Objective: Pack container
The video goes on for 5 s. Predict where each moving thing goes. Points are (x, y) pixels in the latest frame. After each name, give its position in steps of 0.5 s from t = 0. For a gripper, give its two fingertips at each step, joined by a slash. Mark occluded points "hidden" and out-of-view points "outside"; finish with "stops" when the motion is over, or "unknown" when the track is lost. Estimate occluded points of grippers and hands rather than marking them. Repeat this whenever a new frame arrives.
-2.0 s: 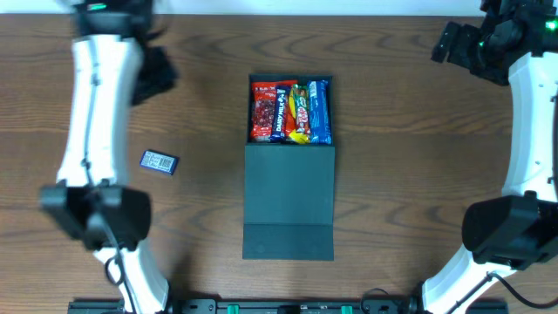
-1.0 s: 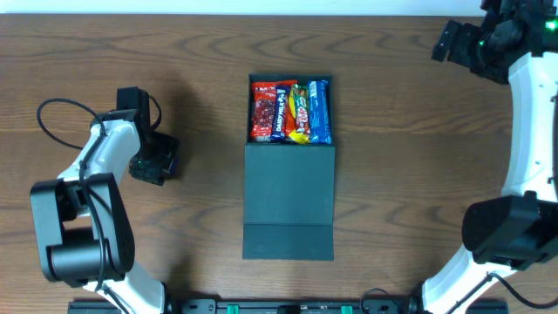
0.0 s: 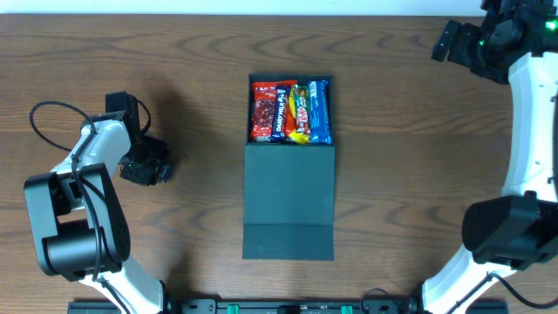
small blue packet with barcode: (153, 167) (157, 167) hidden hidden (263, 102) (263, 105) stops
robot's left gripper: (157, 179)/(163, 166) (163, 163)/(173, 152) (243, 59)/(259, 57) (257, 96)/(271, 98) (258, 106)/(273, 107) (254, 112)/(275, 113) (251, 109)/(285, 111) (202, 61)/(242, 60) (156, 120)/(190, 115) (212, 166)/(224, 162) (226, 175)/(226, 175)
robot's right gripper: (435, 48)/(478, 65) (435, 48)/(478, 64) (435, 47)/(479, 64) (433, 55)/(477, 72) (433, 55)/(477, 73) (433, 55)/(477, 73) (433, 57)/(476, 75) (414, 79)/(458, 90) (402, 101)/(449, 104) (372, 164)/(384, 165) (363, 174)/(363, 174)

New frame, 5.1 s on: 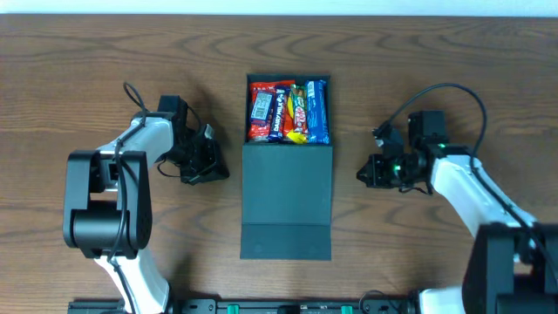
dark green box with hinged lid: (287, 167) (287, 167) (286, 167) (285, 155) (286, 122) (287, 112) stops
robot's left gripper: (227, 176)/(228, 176) (236, 176)/(236, 176) (246, 176)/(247, 176) (250, 169)/(250, 168) (243, 109)/(243, 109) (241, 104)/(241, 104) (218, 118)/(219, 117) (194, 135)/(225, 116) (192, 135)/(223, 116) (191, 135)/(223, 116) (163, 130)/(200, 110)
robot's right gripper: (358, 176)/(358, 176) (337, 181)/(337, 181) (322, 186)/(322, 186) (322, 187)/(322, 187) (324, 134)/(324, 134) (334, 116)/(334, 116) (356, 121)/(356, 121) (339, 119)/(372, 128) (337, 95)/(366, 114) (339, 85)/(362, 113) (340, 85)/(361, 113)

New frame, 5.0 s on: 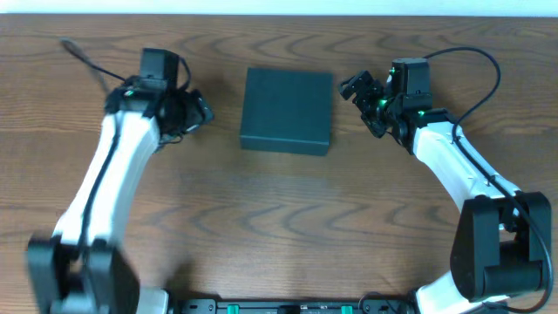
robot's left gripper: (163, 130)/(200, 110) (97, 173)/(139, 147) (118, 214)/(154, 192) (114, 210)/(152, 190) stops
robot's right gripper: (340, 85)/(361, 113) (340, 85)/(361, 113) (340, 84)/(361, 113) (340, 84)/(361, 113) (340, 84)/(361, 113) (340, 84)/(361, 113) (359, 85)/(395, 106) (411, 166)/(449, 186) (414, 176)/(452, 193) stops

